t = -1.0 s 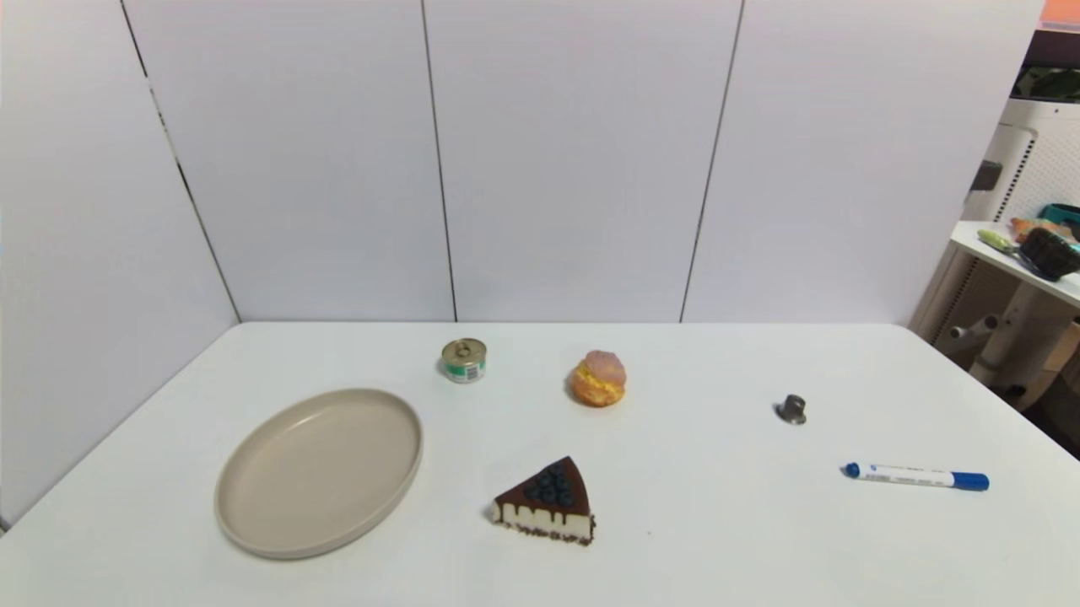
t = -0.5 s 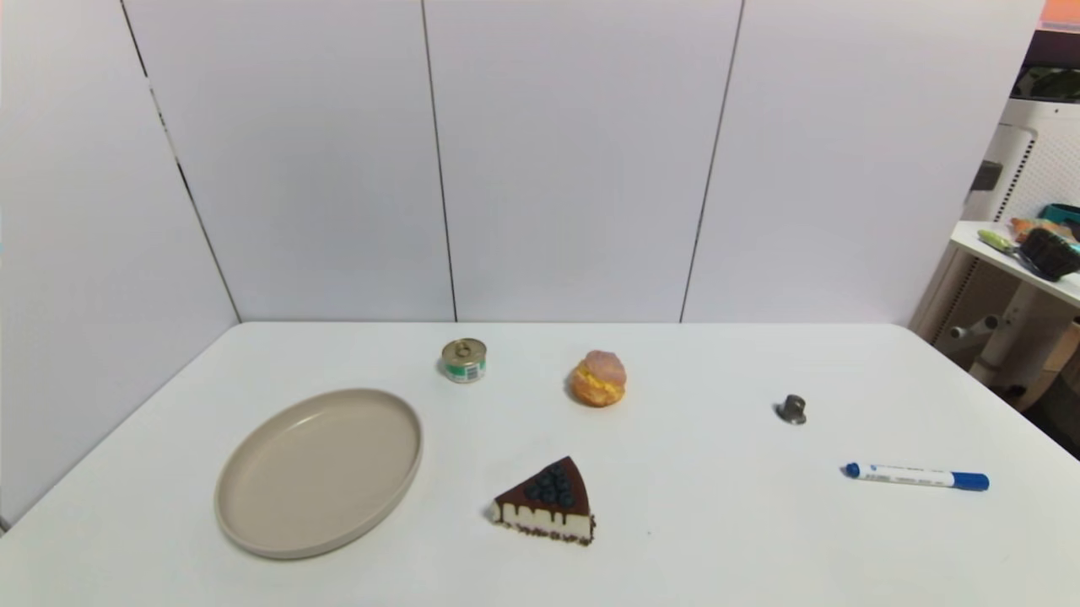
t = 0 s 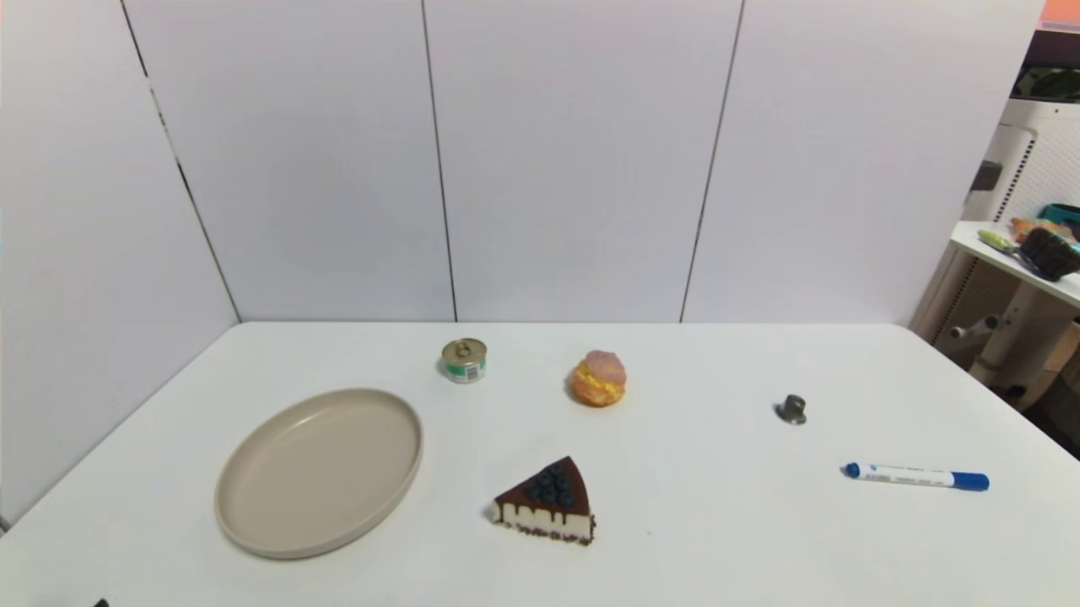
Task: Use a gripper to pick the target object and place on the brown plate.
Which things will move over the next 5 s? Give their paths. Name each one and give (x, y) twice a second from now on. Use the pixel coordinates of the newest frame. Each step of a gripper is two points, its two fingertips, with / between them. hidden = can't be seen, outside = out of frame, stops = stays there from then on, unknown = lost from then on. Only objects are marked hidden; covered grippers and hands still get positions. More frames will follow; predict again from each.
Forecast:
robot's left gripper: outside (146, 294)/(238, 350) (420, 298)/(481, 348) (518, 298)/(574, 342) (554, 321)/(608, 366) (570, 332)/(624, 375) (592, 341)/(649, 378) (605, 341)/(661, 375) (600, 345)/(654, 379) (589, 339)/(644, 372) (601, 356)/(628, 372)

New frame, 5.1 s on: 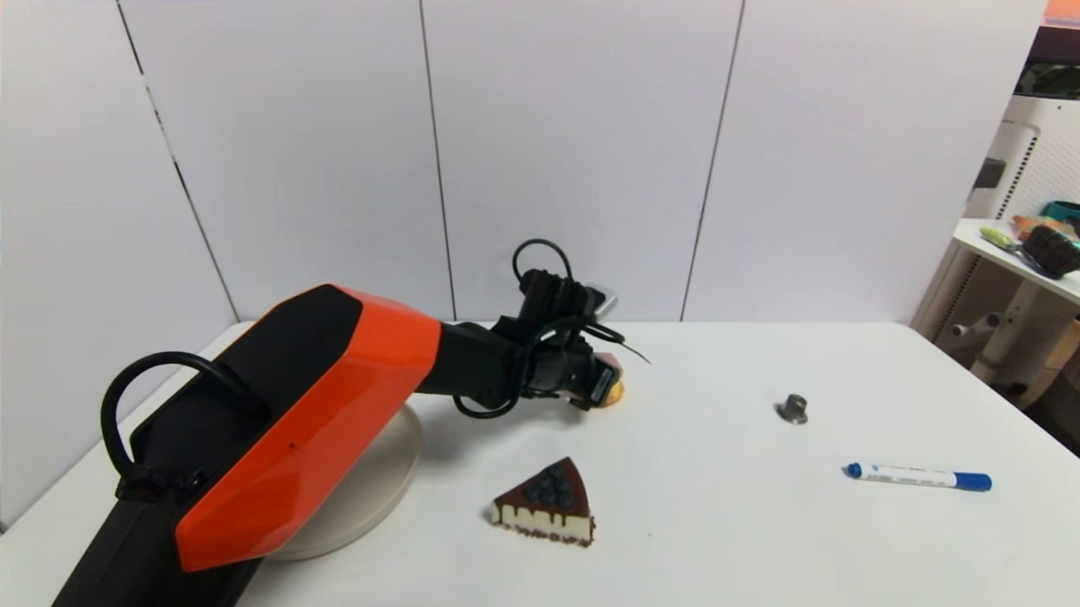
cream puff with pink top: (597, 379) (584, 378) (500, 321) (381, 343) (331, 398) (328, 430) (330, 449) (327, 464) stops
robot's left gripper: (602, 358)/(627, 373) (600, 348)/(613, 356) (509, 284)/(522, 291) (389, 308)/(403, 315) (335, 363)/(350, 370) (326, 396)/(351, 407) (304, 406)/(356, 430) (239, 434)/(311, 467) (97, 511)/(199, 563) outside outside

